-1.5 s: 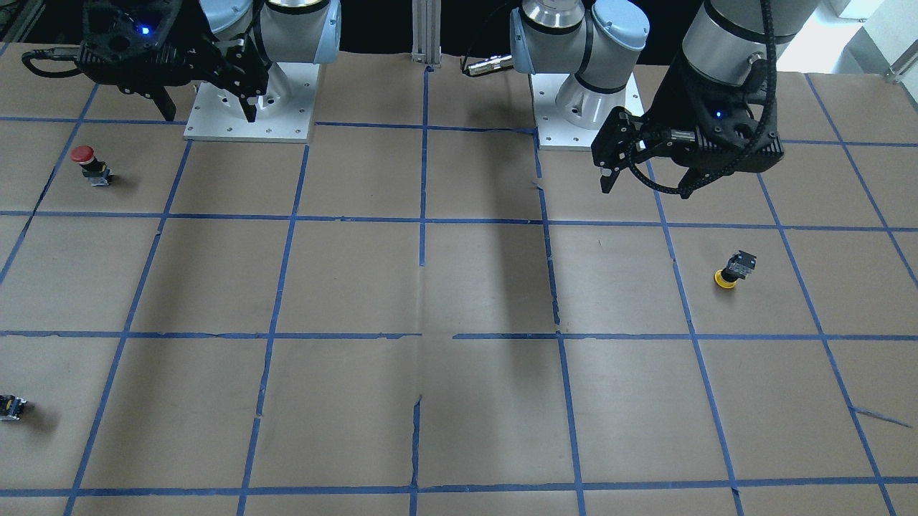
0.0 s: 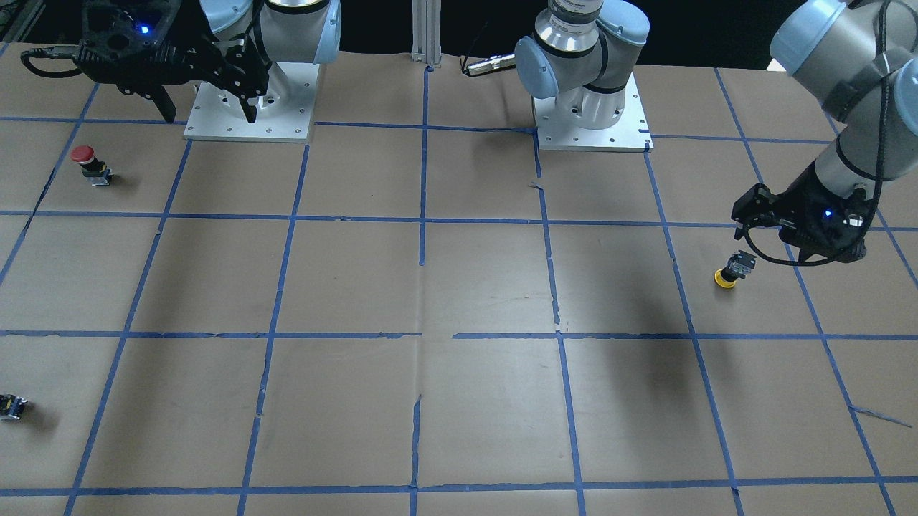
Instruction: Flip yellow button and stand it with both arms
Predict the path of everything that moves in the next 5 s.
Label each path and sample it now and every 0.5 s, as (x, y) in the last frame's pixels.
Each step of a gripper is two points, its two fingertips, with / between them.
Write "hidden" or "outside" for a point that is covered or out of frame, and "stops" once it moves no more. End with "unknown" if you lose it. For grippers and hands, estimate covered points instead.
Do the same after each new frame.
yellow push button: (736, 269) (736, 269) (736, 269) (736, 269) (736, 269) (735, 269) (725, 258) (627, 221) (527, 182) (447, 143) (395, 104)
robot's left gripper: (795, 254)/(736, 234) (792, 285)/(743, 264) (767, 276)/(721, 256) (766, 276)/(722, 255) (759, 271)/(719, 253) (750, 266)/(730, 258) (738, 255)/(718, 245) (662, 219)/(646, 203) (552, 183)/(543, 161) (454, 143)/(450, 116) (413, 109)/(411, 75)
robot's right gripper: (252, 120)/(178, 119) (250, 123)/(175, 122) (250, 123)/(175, 122) (250, 123)/(175, 121) (249, 123)/(174, 121) (248, 117)/(173, 116) (251, 110)/(175, 109) (264, 112)/(192, 112) (308, 106)/(255, 100) (304, 100)/(283, 78) (313, 100)/(311, 66)

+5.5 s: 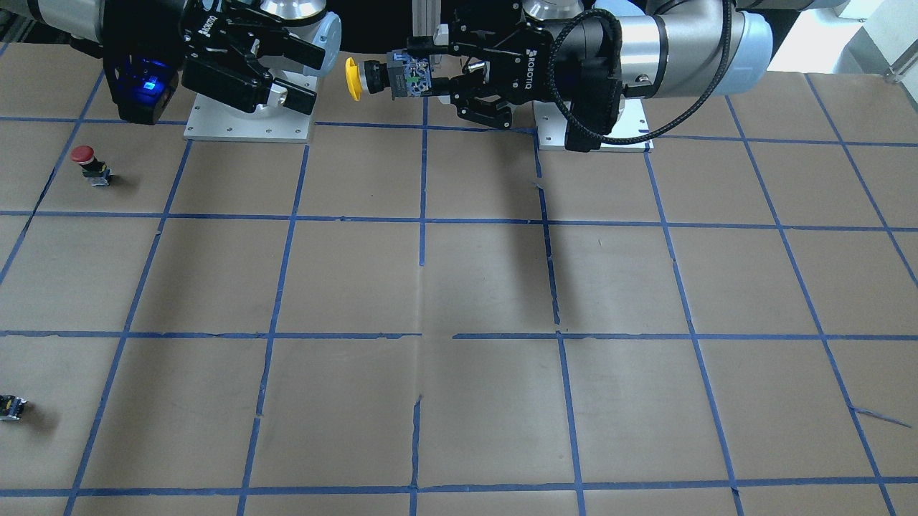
yellow push button: (389, 76) (388, 72) (386, 69) (386, 67) (386, 65) (387, 63) (377, 68) (330, 101) (282, 133) (220, 156) (158, 178)
robot's left gripper: (409, 84)/(406, 48) (407, 77)/(404, 40) (407, 75)/(404, 38) (407, 75)/(404, 38) (407, 75)/(404, 39) (407, 74)/(404, 38) (415, 85)/(411, 16) (426, 90)/(417, 13) (460, 142)/(429, 89) (561, 196)/(506, 172) (666, 193)/(595, 185)
robot's right gripper: (319, 104)/(327, 63) (326, 100)/(339, 55) (345, 95)/(354, 48) (352, 87)/(363, 39) (359, 89)/(368, 46) (369, 75)/(375, 53) (368, 74)/(374, 52) (343, 88)/(350, 66) (261, 138)/(268, 121) (204, 152)/(191, 142) (160, 170)/(138, 169)

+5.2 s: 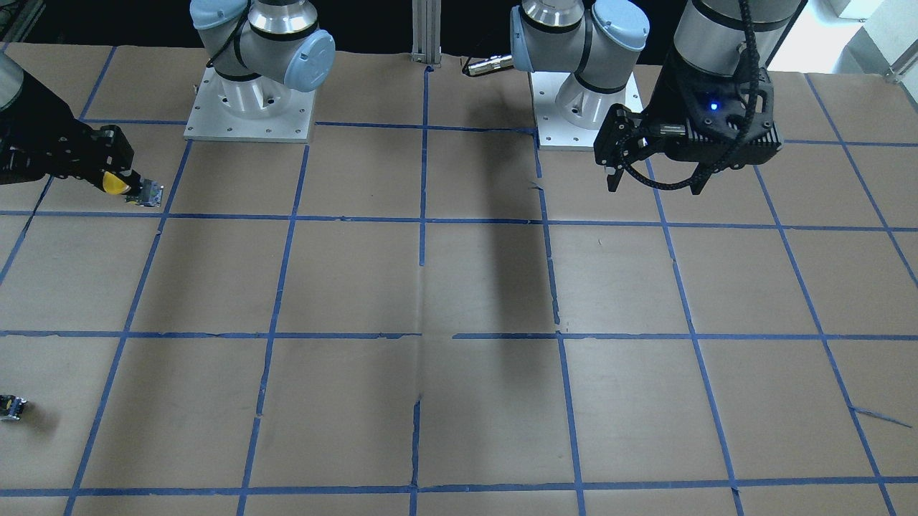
yellow push button: (132, 188) (97, 202) (68, 224) (50, 241) (43, 252) (49, 256) (56, 259) stops
robot's left gripper: (687, 190)/(612, 186) (661, 197)/(591, 195) (655, 190)/(587, 188) (654, 195)/(586, 194) (654, 198)/(586, 196) (654, 199)/(586, 198) (656, 203)/(588, 202) stops
robot's right gripper: (139, 182)/(114, 185) (101, 197)/(74, 207) (64, 220)/(39, 236) (42, 236)/(18, 253) (49, 239)/(31, 258) (52, 240)/(36, 260) (57, 244)/(43, 264) (62, 244)/(45, 268) (54, 236)/(26, 272) (56, 223)/(1, 259) (83, 216)/(12, 239)

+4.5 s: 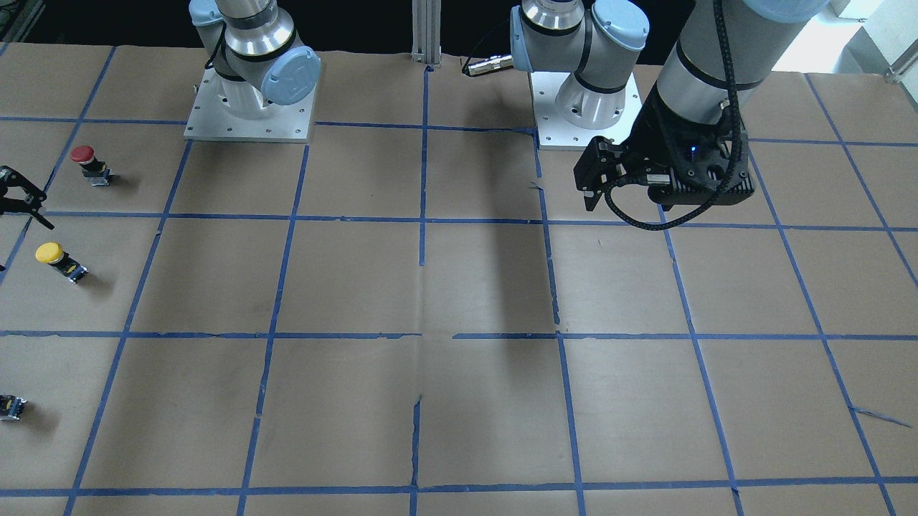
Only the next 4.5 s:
robot's right gripper: (58, 222)/(2, 258) (83, 217)/(12, 239) (111, 229)/(46, 224) (103, 237)/(45, 219) (128, 234)/(69, 215) (163, 220)/(101, 203) (211, 205)/(146, 192) (254, 180)/(191, 166) (248, 132)/(183, 117) (247, 129)/(176, 122)

